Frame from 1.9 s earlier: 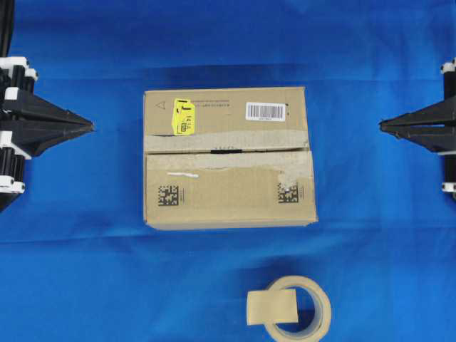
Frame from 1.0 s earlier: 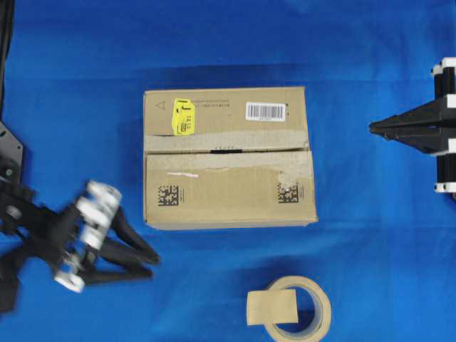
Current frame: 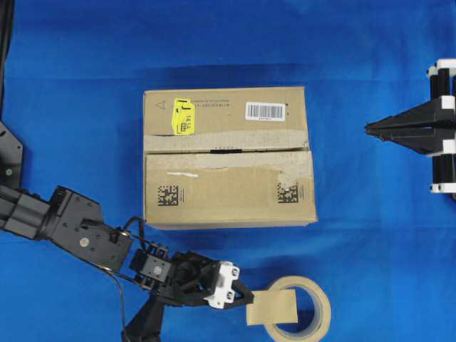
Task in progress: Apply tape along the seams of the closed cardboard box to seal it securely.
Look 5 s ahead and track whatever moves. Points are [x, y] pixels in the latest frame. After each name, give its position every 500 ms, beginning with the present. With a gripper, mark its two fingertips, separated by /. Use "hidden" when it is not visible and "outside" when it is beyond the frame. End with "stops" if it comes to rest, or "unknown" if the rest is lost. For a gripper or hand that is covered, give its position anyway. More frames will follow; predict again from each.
piece of beige tape: [272, 306] [271, 308] [270, 309] [266, 294] [260, 224] [254, 161] [244, 151] [236, 151] stops
left gripper: [254, 297]/[252, 301] [252, 297]/[251, 302] [251, 298]/[249, 303] [253, 284]/[251, 289] [248, 216]/[247, 220] [241, 152]/[241, 156] [233, 140]/[232, 145] [221, 141]/[220, 146] [215, 137]/[214, 142] stops
right gripper: [365, 127]/[365, 131] [365, 127]/[365, 131] [365, 127]/[365, 131] [365, 127]/[365, 132] [365, 128]/[365, 132] [365, 127]/[365, 131] [364, 120]/[364, 124] [362, 118]/[362, 122] [349, 117]/[349, 124] [302, 109]/[301, 128] [258, 113]/[257, 135]

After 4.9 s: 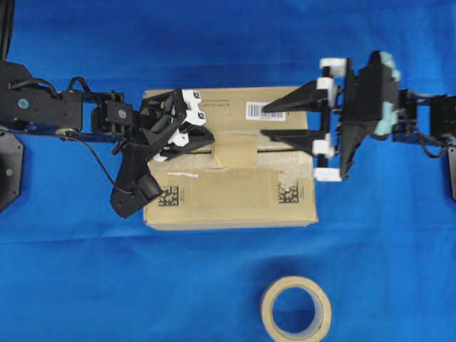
left gripper: [214, 137]/[213, 142] [214, 137]/[213, 142] [214, 137]/[212, 142] [214, 136]/[209, 143] [226, 129]/[207, 144] [220, 130]/[199, 144] [214, 128]/[194, 145] [213, 123]/[205, 146] [225, 144]/[225, 148] [228, 146]/[228, 149] [221, 145]/[221, 149]
right gripper: [261, 110]/[260, 132] [247, 125]/[247, 145] [235, 138]/[235, 155] [233, 138]/[232, 156] [233, 138]/[232, 156] [235, 139]/[234, 157] [241, 135]/[240, 154] [250, 117]/[250, 135] [230, 115]/[230, 119] [230, 131]/[231, 135] [236, 145]/[237, 149]

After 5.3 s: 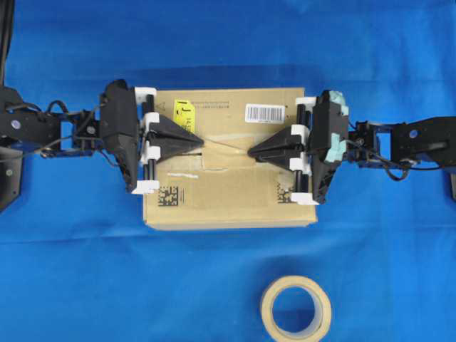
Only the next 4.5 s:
left gripper: [204, 141]/[204, 145] [205, 144]/[205, 148] [235, 165]/[235, 169] [225, 165]/[225, 169] [207, 164]/[207, 167] [192, 159]/[192, 162] [144, 142]/[144, 146] [96, 142]/[96, 146] [87, 146]/[87, 151] [87, 147]/[87, 151]
right gripper: [248, 150]/[248, 155] [251, 145]/[251, 150] [222, 152]/[222, 156] [226, 154]/[226, 158] [250, 162]/[250, 166] [270, 156]/[270, 160] [329, 138]/[329, 143] [369, 142]/[369, 146] stops

